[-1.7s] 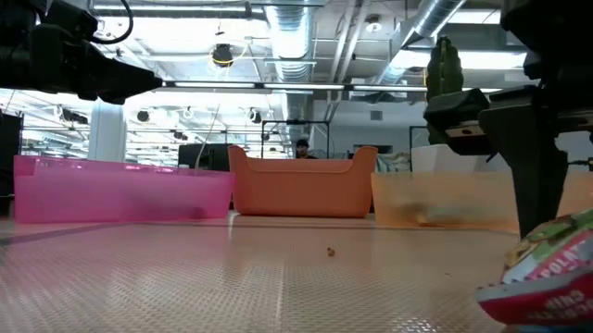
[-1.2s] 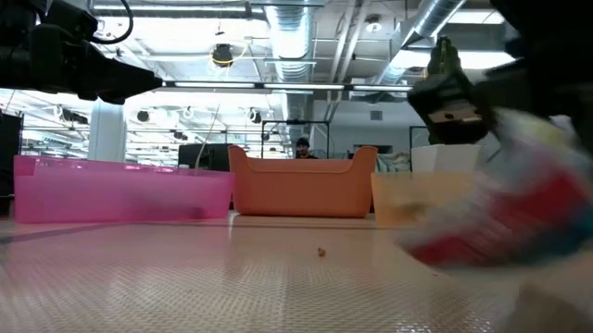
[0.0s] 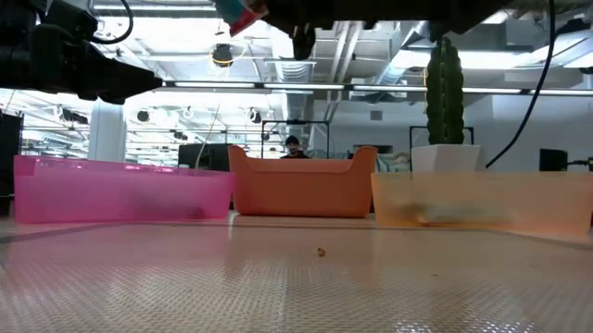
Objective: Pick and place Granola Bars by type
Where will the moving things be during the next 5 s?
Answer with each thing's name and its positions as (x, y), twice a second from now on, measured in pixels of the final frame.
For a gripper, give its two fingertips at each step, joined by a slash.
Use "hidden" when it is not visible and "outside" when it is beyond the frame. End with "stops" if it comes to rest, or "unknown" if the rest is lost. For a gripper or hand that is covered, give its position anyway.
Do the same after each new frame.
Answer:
red, white and blue granola bar: (227, 2) (195, 34) (195, 54) (202, 66) (208, 74) (197, 85) (192, 113) (202, 130) (200, 132) (196, 207) (196, 207)
robot's right gripper: outside (200, 40)/(203, 44) (204, 71)/(207, 75) (207, 74)/(210, 78) (213, 83)/(216, 86) (211, 96)/(214, 100) (198, 120)/(201, 123) (208, 135)/(211, 138) (208, 136)/(211, 139) (204, 132)/(212, 137) (200, 132)/(209, 137)

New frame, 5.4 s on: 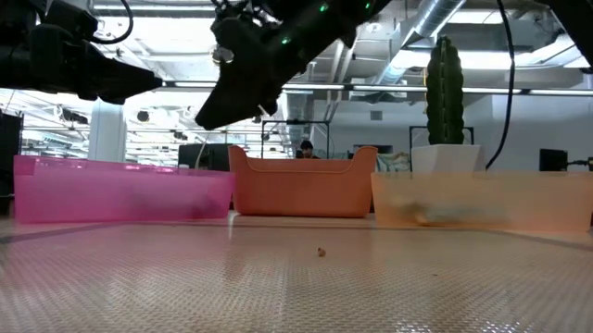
robot's right gripper: (198, 122)/(204, 126) (262, 102)/(256, 109) (411, 94)/(357, 110) outside/(485, 99) outside outside outside outside outside outside outside

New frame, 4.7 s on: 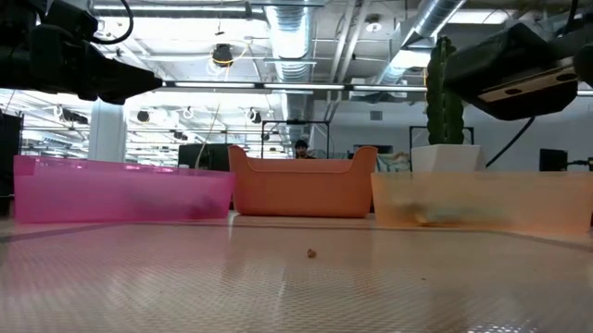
red, white and blue granola bar: hidden (440, 83) (327, 59) (214, 34) (178, 36) (195, 55) (211, 74) (196, 94) (179, 123) (183, 129) (184, 135)
robot's right gripper: outside (518, 181)/(505, 181) outside outside (166, 35)/(169, 36) (191, 60)/(193, 60) (207, 84)/(208, 84) (189, 105)/(190, 105) (174, 130)/(175, 130) (178, 135)/(181, 137) (178, 136)/(183, 138)

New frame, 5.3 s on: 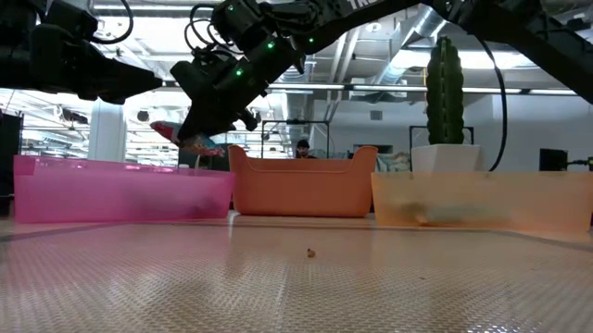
red, white and blue granola bar: (187, 138) (188, 139) (186, 203) stops
robot's right gripper: (180, 139)/(186, 141) (180, 139)/(185, 141) (177, 138)/(194, 143) (181, 149)/(195, 152) (174, 116)/(175, 116) (194, 70)/(194, 70) (320, 87)/(320, 87) (407, 108)/(407, 108) (442, 116)/(442, 116) (455, 119)/(455, 119) (487, 131)/(487, 131)

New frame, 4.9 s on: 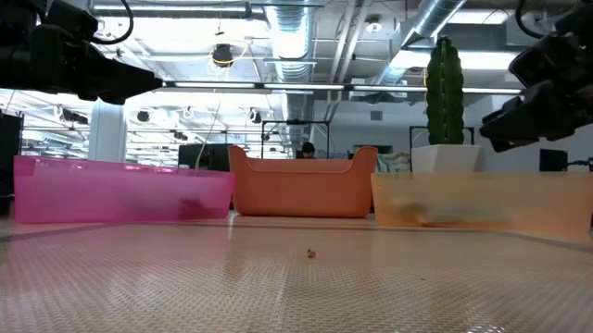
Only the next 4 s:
robot's right gripper: (482, 132)/(482, 132) (486, 120)/(486, 120) (480, 123)/(480, 123) stops

